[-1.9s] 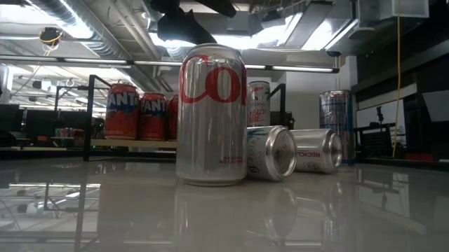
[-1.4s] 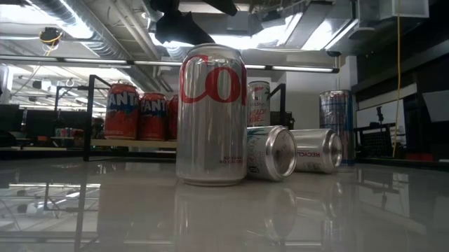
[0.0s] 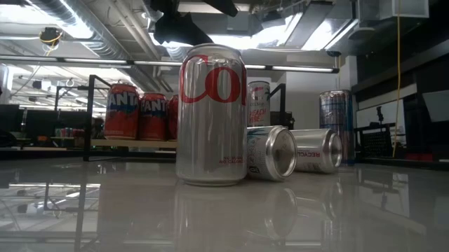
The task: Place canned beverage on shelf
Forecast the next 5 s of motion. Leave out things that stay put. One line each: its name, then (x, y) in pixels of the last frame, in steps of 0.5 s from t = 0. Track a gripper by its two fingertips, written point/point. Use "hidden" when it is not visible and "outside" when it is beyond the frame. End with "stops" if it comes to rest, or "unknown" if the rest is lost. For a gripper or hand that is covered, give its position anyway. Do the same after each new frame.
orange Fanta can: hidden hidden hidden hidden hidden hidden hidden (298, 50) (229, 81) hidden hidden
robot's left gripper: (218, 48)/(237, 17) (217, 48)/(237, 18) (217, 48)/(237, 18) (217, 48)/(237, 18) (217, 48)/(237, 18) (220, 45)/(241, 13) (221, 45)/(240, 15) (219, 36)/(232, 6) (174, 36)/(179, 14) (166, 37)/(170, 15) (166, 37)/(170, 15)
robot's right gripper: outside outside outside outside outside outside (437, 79)/(379, 89) (304, 36)/(286, 48) (241, 75)/(231, 75) (234, 119)/(220, 116) (231, 122)/(218, 118)

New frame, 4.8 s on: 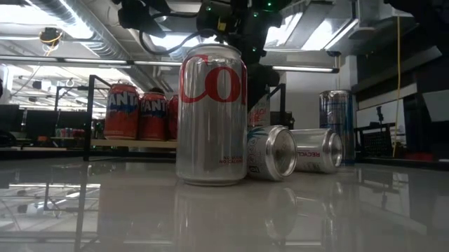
robot's left gripper: (166, 37)/(170, 15) (166, 37)/(170, 15) (166, 37)/(170, 15) (166, 37)/(170, 15) (167, 36)/(170, 12) (169, 29)/(171, 3) (211, 35)/(219, 16) (226, 82)/(234, 72) (222, 102)/(230, 97) (219, 113)/(226, 109) (220, 116)/(226, 114)
robot's right gripper: (231, 122)/(218, 118) (230, 122)/(217, 118) (229, 128)/(215, 123) (233, 131)/(216, 125) (233, 94)/(217, 92) (266, 59)/(251, 65) (313, 37)/(297, 50) (326, 39)/(314, 53) (325, 48)/(313, 61) stops

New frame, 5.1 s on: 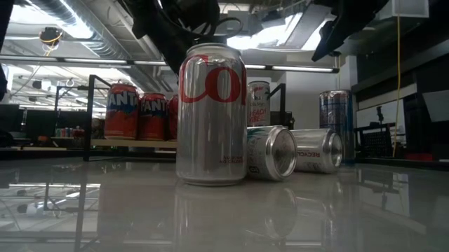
orange Fanta can: hidden hidden (168, 99) (158, 105) (154, 110) (152, 112) stops
robot's left gripper: (221, 116)/(226, 114) (211, 93)/(216, 88) (173, 87)/(178, 84) (156, 90)/(163, 88) (153, 94)/(161, 93) (153, 94)/(161, 93) (154, 97)/(162, 96) (160, 88)/(170, 86) (175, 67)/(185, 61) (189, 45)/(194, 27) (181, 21)/outside
robot's right gripper: (325, 48)/(313, 61) (325, 48)/(313, 61) (319, 45)/(309, 58) (319, 45)/(309, 58) (319, 45)/(309, 58) (319, 45)/(309, 58) (319, 45)/(309, 58) (319, 45)/(309, 58) (320, 43)/(309, 58) (321, 22)/(303, 47) outside

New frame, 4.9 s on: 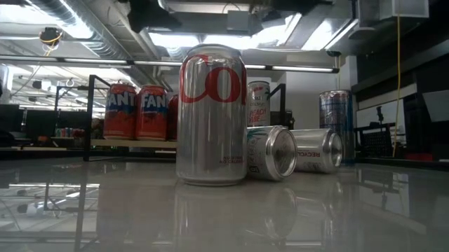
silver Diet Coke can: (212, 115) (212, 115) (212, 115) (212, 115) (212, 115) (212, 115) (212, 115) (212, 115) (213, 115) (204, 101) (185, 70)
robot's left gripper: (184, 25)/outside (173, 9)/outside (171, 7)/outside (171, 7)/outside (172, 11)/outside (171, 14)/outside (172, 15)/outside (171, 15)/outside (171, 15)/outside (171, 16)/outside (164, 11)/outside
robot's right gripper: outside/(274, 6) outside (238, 3)/(208, 36) (241, 28)/(202, 44) (252, 27)/(200, 39) (244, 17)/(190, 26) (242, 36)/(186, 42) (238, 79)/(181, 78) (234, 78)/(183, 78) (209, 71)/(177, 74) (185, 39)/(167, 46)

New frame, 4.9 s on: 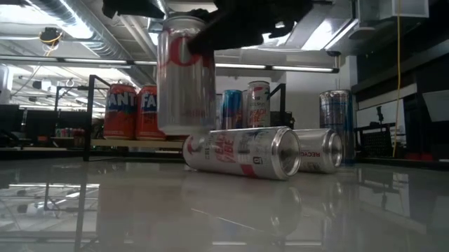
silver Diet Coke can: (186, 76) (180, 46) (173, 64) (183, 84) (193, 104) (202, 119) (209, 125) (215, 128) (218, 130) stops
white Celsius Peach Vibe can: (243, 152) (238, 153) (227, 153) (203, 152) (179, 152) (167, 151) stops
robot's left gripper: (166, 14)/outside (150, 5)/outside (127, 61)/(136, 50) (127, 104)/(138, 89) (90, 165)/(101, 144) (88, 175)/(105, 157) stops
robot's right gripper: (187, 44)/(167, 51) (178, 18)/(170, 27) (170, 37)/(169, 44) (179, 77)/(179, 80) (185, 89)/(184, 91) (194, 100)/(191, 102) (200, 106)/(196, 107) (205, 109)/(199, 111) (210, 109)/(202, 112) (218, 60)/(208, 72) (218, 30)/(210, 46)

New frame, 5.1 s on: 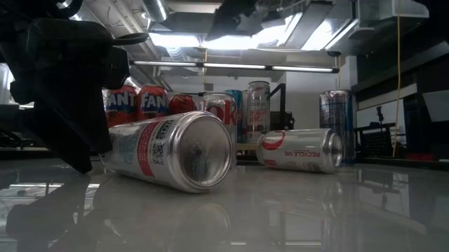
silver Diet Coke can: (218, 130) (218, 130) (218, 130) (218, 130) (218, 130) (218, 130) (218, 130) (216, 123) (207, 95) (209, 107) (207, 113)
robot's right gripper: (215, 25)/(208, 41) (225, 77)/(215, 91) (224, 82)/(213, 97) (224, 99)/(213, 111) (222, 102)/(212, 111) (222, 102)/(212, 110) (220, 106)/(213, 112) (222, 102)/(215, 108) (208, 68)/(204, 73) (208, 78)/(205, 81) (209, 94)/(204, 96)

